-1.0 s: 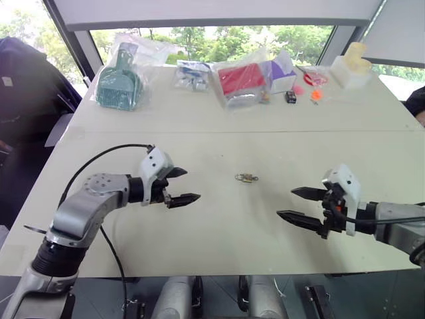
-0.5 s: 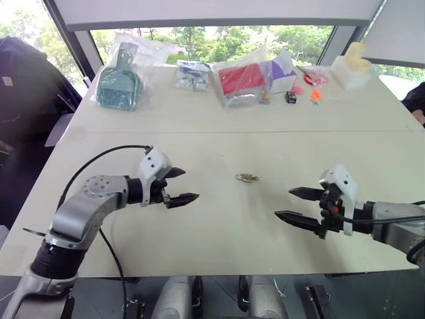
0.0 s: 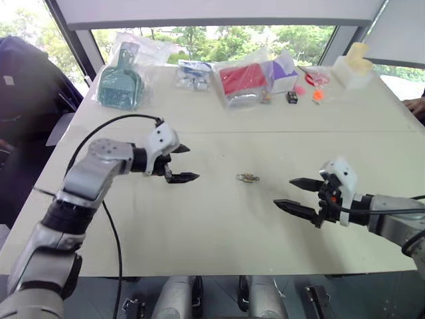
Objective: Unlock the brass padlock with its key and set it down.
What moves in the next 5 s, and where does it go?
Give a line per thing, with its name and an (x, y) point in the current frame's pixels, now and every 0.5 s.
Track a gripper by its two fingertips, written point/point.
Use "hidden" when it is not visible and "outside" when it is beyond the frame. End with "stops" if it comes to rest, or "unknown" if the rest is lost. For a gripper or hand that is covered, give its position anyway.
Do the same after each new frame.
brass padlock: (246, 178) (248, 178) (250, 179) (239, 169) (244, 133) (245, 132) (245, 132) (242, 130) (243, 128) (241, 123) (238, 116)
small metal key: (256, 179) (259, 179) (260, 180) (249, 170) (255, 131) (256, 129) (256, 128) (253, 127) (255, 125) (253, 121) (249, 115)
left gripper: (191, 150)/(200, 175) (247, 166)/(244, 191) (256, 171)/(255, 197) (245, 167)/(244, 173) (250, 129)/(252, 140) (252, 127)/(253, 139) (252, 126)/(253, 138) (248, 124)/(249, 137) (251, 121)/(251, 135) (248, 116)/(250, 129) (246, 108)/(245, 122)
right gripper: (289, 181)/(273, 201) (292, 185)/(272, 201) (295, 187)/(272, 200) (282, 175)/(262, 186) (258, 129)/(253, 131) (263, 122)/(262, 124) (258, 120)/(257, 124) (257, 117)/(255, 119) (255, 124)/(252, 126) (253, 119)/(250, 122) (251, 112)/(248, 114)

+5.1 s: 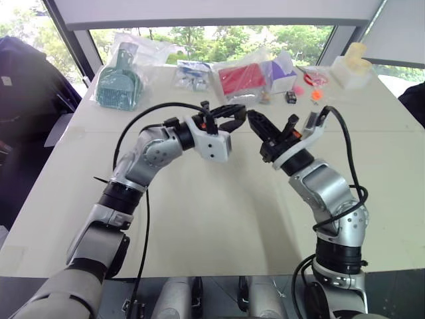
brass padlock: (238, 114) (240, 117) (242, 121) (243, 123) (243, 126) (244, 127) (244, 127) (244, 128) (245, 129) (243, 130) (240, 132)
small metal key: (248, 114) (251, 116) (255, 120) (257, 123) (257, 126) (257, 126) (258, 126) (257, 127) (258, 128) (256, 130) (254, 133)
left gripper: (245, 106)/(244, 120) (247, 109)/(246, 124) (250, 114)/(248, 129) (252, 114)/(250, 133) (252, 109)/(250, 139) (240, 99)/(245, 136) (226, 91)/(238, 126) (228, 91)/(238, 127) (230, 94)/(240, 129) (226, 97)/(237, 131) (223, 98)/(233, 132)
right gripper: (251, 110)/(247, 113) (248, 115)/(244, 118) (245, 122)/(241, 125) (244, 124)/(240, 127) (247, 125)/(243, 128) (247, 125)/(243, 128) (247, 126)/(244, 128) (247, 127)/(243, 129) (247, 128)/(244, 130) (245, 129)/(242, 132) (243, 132)/(240, 134)

